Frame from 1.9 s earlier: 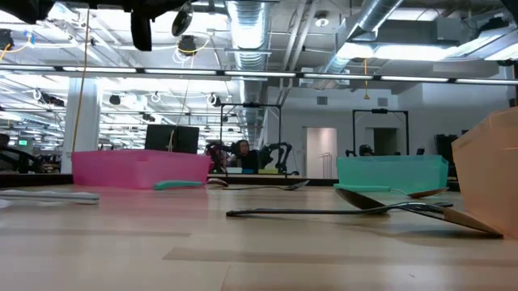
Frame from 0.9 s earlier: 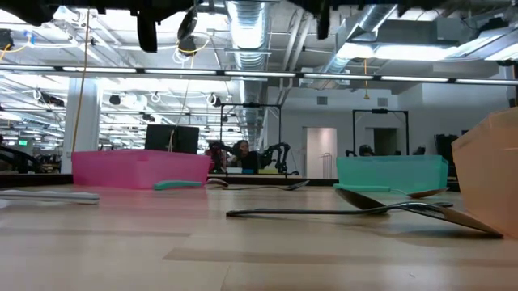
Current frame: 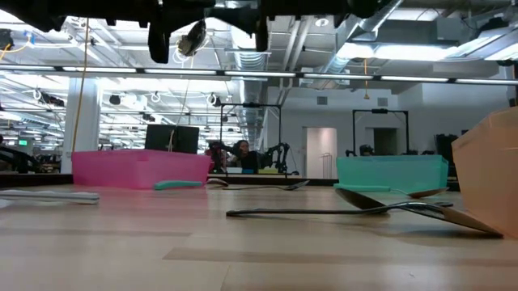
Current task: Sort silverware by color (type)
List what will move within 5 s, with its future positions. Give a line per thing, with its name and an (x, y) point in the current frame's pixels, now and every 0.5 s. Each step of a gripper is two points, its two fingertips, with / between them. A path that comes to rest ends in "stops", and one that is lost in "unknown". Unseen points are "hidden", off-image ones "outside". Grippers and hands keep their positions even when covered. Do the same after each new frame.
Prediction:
teal-handled spoon: (203, 18) (206, 17) (209, 21) (263, 20) (318, 20) (366, 33) (390, 100) (400, 144) hidden hidden hidden
robot's left gripper: (215, 9)/(215, 6) (217, 8)/(217, 5) (218, 15)/(219, 9) (224, 21)/outside (213, 36)/(219, 19) (191, 12)/outside (177, 26)/(180, 5) (177, 31)/(181, 10) (177, 37)/(181, 18) (175, 48)/(181, 30) (176, 49)/(181, 32)
robot's right gripper: outside/(210, 13) outside/(206, 3) outside/(207, 5) outside (288, 9)/(290, 16) (358, 11)/(360, 16) (383, 93)/(388, 97) (393, 135)/(399, 138) (400, 166)/(407, 168) (401, 181)/(414, 184) (390, 174)/(407, 180)

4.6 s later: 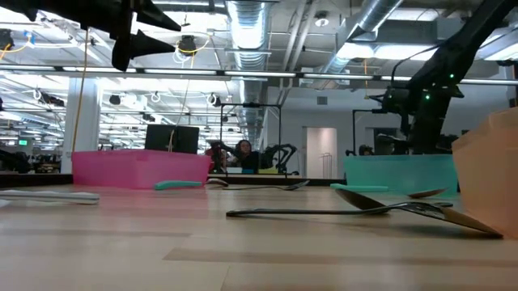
silver fork: (266, 187) (266, 187) (266, 187) (266, 187) (266, 187) (266, 187) (266, 187) (266, 187) (267, 148) (269, 100) (256, 58)
robot's left gripper: (175, 48)/(181, 30) (176, 49)/(181, 31) (188, 61)/(191, 41) (235, 76)/(236, 63) (266, 135)/(272, 132) (258, 162)/(264, 162) (261, 181)/(267, 183) (258, 195)/(259, 197) (261, 193)/(261, 193) (277, 121)/(277, 121) (262, 25)/(262, 25)
robot's right gripper: (401, 182)/(417, 186) (386, 167)/(403, 173) (356, 85)/(366, 97) (363, 33)/(368, 51) (363, 23)/(366, 43) (364, 15)/(366, 37) (364, 14)/(366, 36) (364, 14)/(366, 36) (364, 15)/(366, 37) (362, 12)/(364, 34) outside

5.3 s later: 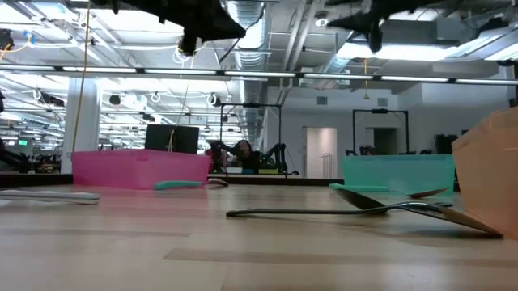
silver fork: (242, 35) (232, 55) (236, 78) (238, 83) (240, 85) (245, 67) (286, 47) (335, 50) hidden hidden hidden
robot's left gripper: (245, 34)/(245, 34) (228, 58)/(228, 58) (231, 83)/(231, 83) (230, 88)/(230, 88) (233, 89)/(233, 89) (240, 80)/(242, 80) (221, 29)/(226, 27) (190, 31)/(193, 28) (180, 44)/(184, 41) (174, 52)/(178, 49) (172, 54)/(175, 52)
robot's right gripper: (322, 7)/(325, 25) (285, 22)/(291, 46) (264, 44)/(273, 65) (253, 60)/(264, 79) (259, 72)/(261, 76) (261, 70)/(261, 70) (297, 37)/(297, 38) (351, 49)/(351, 50) (351, 43)/(351, 43) (372, 45)/(372, 46) (451, 29)/(449, 30)

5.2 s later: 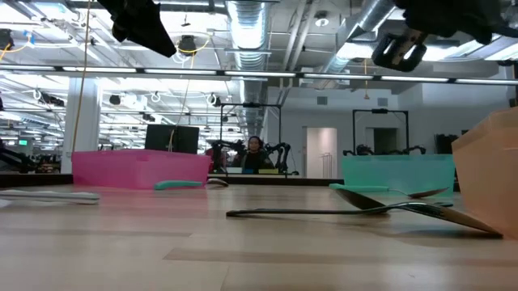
orange plastic bin: (495, 173) (495, 173) (495, 173) (486, 172) (481, 173) (480, 174) (481, 174) (485, 174) stops
large silver spoon: (366, 213) (366, 213) (366, 213) (355, 213) (310, 210) (295, 209) stops
robot's right gripper: (489, 37)/(488, 39) outside outside outside outside outside outside outside outside outside outside

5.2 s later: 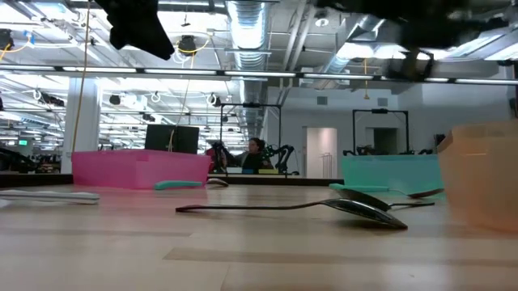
white-handled utensil: (34, 196) (34, 196) (34, 196) (34, 196) (34, 196) (34, 196) (34, 196) (34, 196) (57, 173) (96, 123) (134, 65)
robot's left gripper: (169, 58)/(173, 53) (169, 58)/(172, 52) (141, 26)/(138, 14) (72, 31)/(61, 14) (23, 81)/outside outside outside outside outside (113, 88)/(113, 88) (154, 17)/(154, 17)
robot's right gripper: outside/(487, 31) (301, 22)/(297, 36) (285, 7)/(284, 22) (301, 9)/(297, 24) (301, 44)/(297, 58) (302, 62)/(297, 75) (299, 61)/(294, 74) (294, 59)/(290, 72) (288, 57)/(286, 71) (265, 45)/(263, 59) (210, 20)/(213, 29)

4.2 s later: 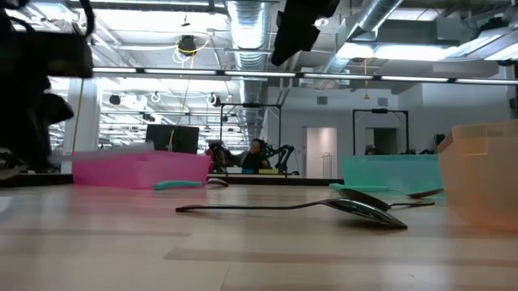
white-handled utensil: (73, 158) (111, 100) (149, 42) (171, 18) (182, 14) (188, 11) (195, 12) (202, 12) (201, 14) (202, 18) (198, 21)
robot's left gripper: (43, 170)/(42, 170) (143, 37)/(143, 37) (162, 19)/(162, 19) (179, 22)/(179, 22) (188, 11)/(188, 11) (197, 12)/(197, 12) (196, 14)/(197, 14) (195, 13)/(199, 10) (211, 34)/(214, 30) (215, 28)/(215, 28) (208, 35)/(208, 35)
robot's right gripper: (280, 50)/(277, 65) (245, 39)/(245, 50) (202, 15)/(207, 25) outside outside/(189, 0) outside outside outside/(195, 1) outside/(192, 3) (192, 3)/(193, 7) (196, 8)/(202, 25)

